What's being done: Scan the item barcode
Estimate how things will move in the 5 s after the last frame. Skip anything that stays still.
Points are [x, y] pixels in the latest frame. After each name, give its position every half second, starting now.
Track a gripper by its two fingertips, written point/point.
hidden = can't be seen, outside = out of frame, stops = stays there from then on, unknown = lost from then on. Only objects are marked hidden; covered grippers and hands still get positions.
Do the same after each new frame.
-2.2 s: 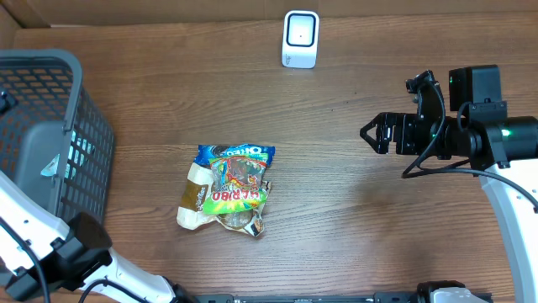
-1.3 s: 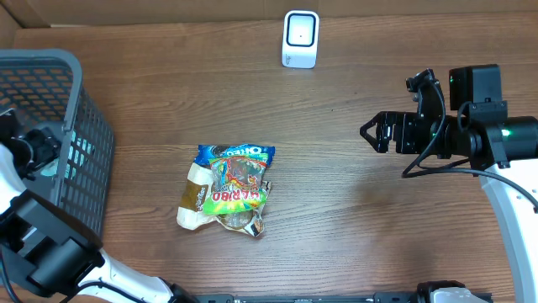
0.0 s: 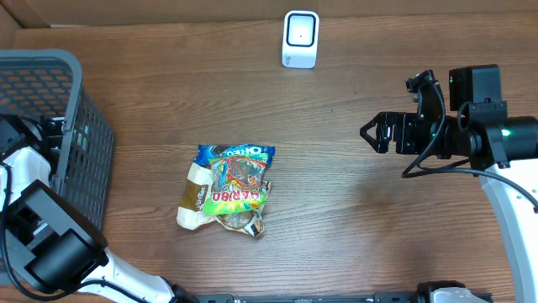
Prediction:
teal snack packet: hidden [27, 115] [19, 66] [167, 104] [262, 134] [274, 153] [287, 173] [294, 185] stops
robot's left gripper: [77, 161]/[78, 161] [54, 146]/[55, 145] [30, 84]/[31, 83] [193, 99]/[195, 99] [279, 157]/[280, 157] [268, 153]/[292, 159] [248, 91]/[270, 92] [243, 91]/[263, 90] [243, 90]/[263, 90] [242, 90]/[263, 90] [231, 90]/[271, 90]
robot's right gripper: [361, 133]/[398, 134] [361, 132]/[398, 133] [361, 129]/[398, 129] [361, 125]/[398, 124] [388, 118]/[425, 124] [389, 117]/[425, 125] [364, 134]/[365, 134] [304, 165]/[304, 165] [297, 191]/[297, 191] [299, 187]/[311, 192] [299, 154]/[324, 145]

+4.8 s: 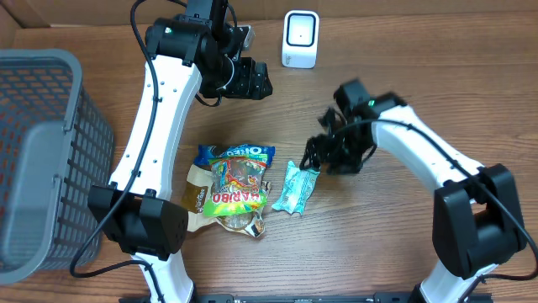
teal snack packet: [296, 188] [296, 188] [295, 187] [304, 173] [315, 168] [313, 176] [313, 175] [316, 145] [325, 85] [327, 64] [311, 35]
robot's left gripper: [236, 91]/[268, 90] [229, 89]/[269, 89] [228, 87]/[269, 87] [227, 84]/[268, 83] [215, 83]/[257, 80] [193, 83]/[236, 78] [192, 84]/[235, 79] [187, 83]/[230, 79] [176, 82]/[220, 78] [159, 84]/[203, 77] [159, 84]/[203, 77]
robot's right gripper: [302, 169]/[326, 172] [299, 168]/[317, 151] [301, 179]/[309, 174] [320, 168]/[320, 168] [323, 148]/[350, 150] [312, 167]/[328, 163] [321, 173]/[321, 172] [327, 132]/[327, 132] [350, 75]/[351, 75] [350, 65]/[351, 65] [335, 25]/[336, 25]

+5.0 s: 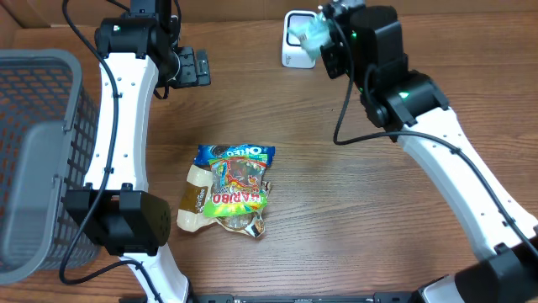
teal snack packet: [311, 35] hidden [303, 22] [307, 18] [311, 17] [310, 19] [303, 19] hidden [344, 98] [406, 98] [420, 126]
robot's right gripper: [335, 25]/[336, 25] outside [307, 18]/[308, 17] [313, 15]/[314, 15] [314, 12]/[315, 12] [314, 17]/[314, 17] [309, 5]/[309, 5] [318, 38]/[319, 37] [343, 108]/[344, 108] [422, 99]/[423, 99] [433, 128]/[433, 129]

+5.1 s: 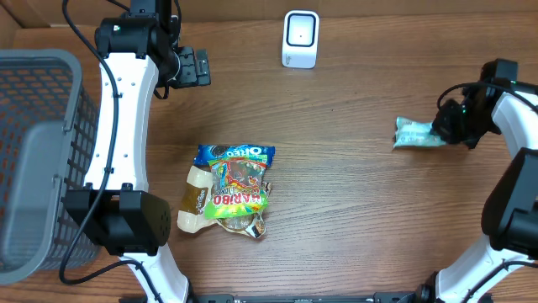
teal snack packet: [420, 133] [432, 152] stops
beige and brown cookie bag: [222, 202] [222, 202] [222, 202] [222, 202] [222, 202] [222, 202] [222, 202] [222, 202] [220, 203] [214, 209] [211, 215]
robot's left gripper: [160, 84]/[203, 77] [160, 84]/[203, 77] [160, 84]/[203, 77] [160, 84]/[203, 77] [160, 84]/[203, 77] [160, 84]/[203, 77] [160, 84]/[203, 77] [162, 85]/[205, 77] [141, 77]/[190, 65] [131, 76]/[183, 62] [131, 76]/[183, 62]
robot's right gripper: [434, 135]/[434, 135] [437, 146]/[458, 163] [439, 128]/[464, 148] [433, 113]/[459, 133] [366, 103]/[393, 113] [296, 125]/[322, 131] [253, 167]/[280, 171] [238, 190]/[267, 191] [236, 194]/[261, 195] [252, 199]/[252, 199] [253, 181]/[274, 185]

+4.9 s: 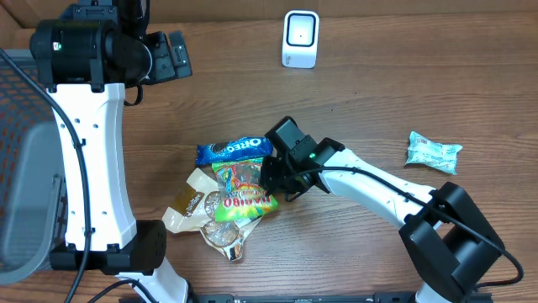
green Haribo bag: [244, 189] [244, 192] [251, 192] [298, 164] [351, 120] [347, 130] [326, 149] [315, 163] [314, 166] [316, 165] [318, 164]
robot's right gripper: [258, 183]/[270, 185] [241, 189]/[265, 193] [262, 195]/[262, 195] [315, 162]/[315, 162] [359, 116]/[359, 116] [348, 129]/[348, 129] [315, 168]/[317, 140] [292, 168]/[318, 136] [303, 163]/[334, 167] [280, 173]/[308, 156] [291, 183]/[307, 157]

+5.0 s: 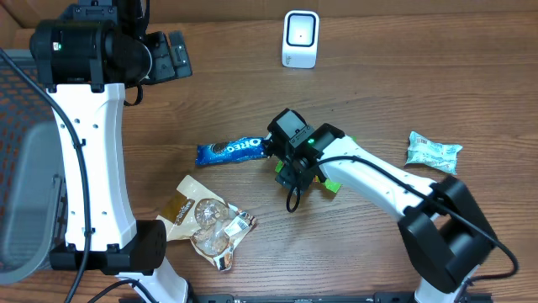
green Haribo bag: [318, 164] [321, 169] [322, 179] [262, 190] [285, 185] [307, 181] [330, 176] [330, 176] [328, 177] [323, 178] [318, 180]
robot's right gripper: [291, 183]/[307, 157] [304, 173]/[310, 163] [308, 185]/[308, 185] [258, 180]/[258, 180] [300, 166]/[300, 166] [350, 161]/[359, 165] [357, 109]/[368, 112] [358, 135]/[384, 143] [338, 166]/[369, 171] [318, 180]/[347, 179] [326, 186]/[332, 185]

